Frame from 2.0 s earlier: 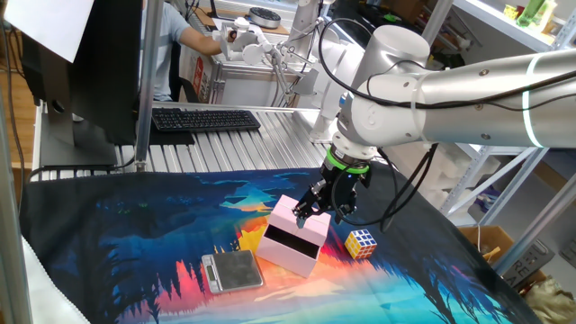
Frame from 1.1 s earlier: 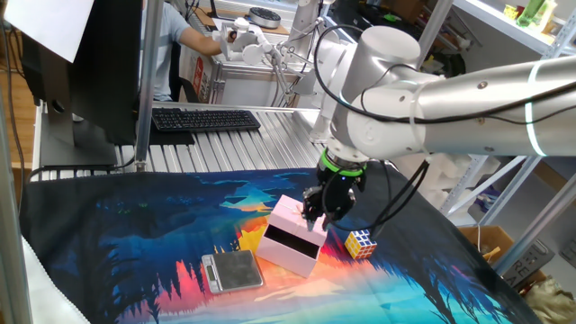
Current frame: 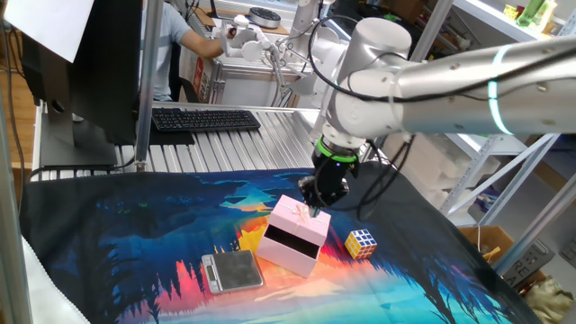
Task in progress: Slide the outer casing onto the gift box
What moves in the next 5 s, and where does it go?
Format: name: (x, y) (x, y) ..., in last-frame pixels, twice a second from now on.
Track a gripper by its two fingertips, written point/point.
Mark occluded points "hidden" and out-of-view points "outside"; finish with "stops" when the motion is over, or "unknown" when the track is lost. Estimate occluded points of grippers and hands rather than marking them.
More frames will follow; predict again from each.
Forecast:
gripper: (311, 215)/(311, 215) (311, 204)/(311, 204) (312, 195)/(312, 195) (311, 200)/(311, 200) (310, 200)/(310, 200) (310, 200)/(310, 200) (310, 200)/(310, 200) (308, 194)/(308, 194) (306, 185)/(306, 185) (307, 182)/(307, 182) (300, 184)/(300, 184)

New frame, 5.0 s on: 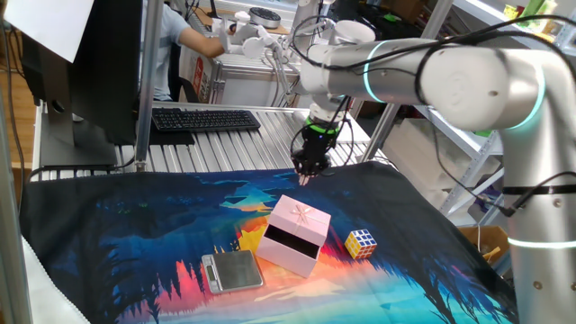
pink box lid with bow: (300, 221) (300, 221) (300, 221) (300, 221) (300, 221) (300, 221) (300, 221) (300, 221) (299, 223) (297, 227) (295, 233)
gripper: (301, 184)/(301, 184) (294, 188)/(294, 188) (295, 190)/(295, 190) (297, 195)/(297, 195) (299, 202)/(299, 202) (301, 202)/(301, 202) (304, 205)/(304, 205) (305, 207)/(305, 207) (303, 207)/(303, 207) (301, 209)/(301, 209) (301, 212)/(301, 212)

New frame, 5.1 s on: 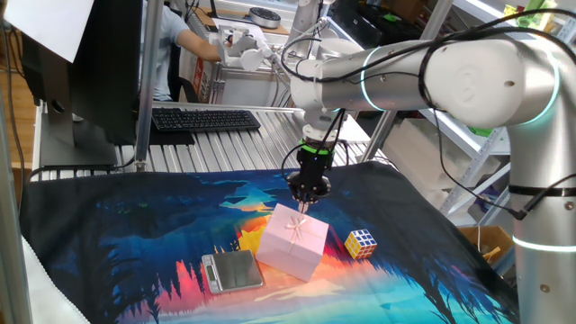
gripper: (301, 212)/(301, 212) (301, 212)/(301, 212) (302, 202)/(302, 202) (301, 200)/(301, 200) (299, 199)/(299, 199) (299, 199)/(299, 199) (297, 201)/(297, 201) (295, 221)/(295, 221) (295, 234)/(295, 234) (291, 236)/(291, 236) (287, 245)/(287, 245)

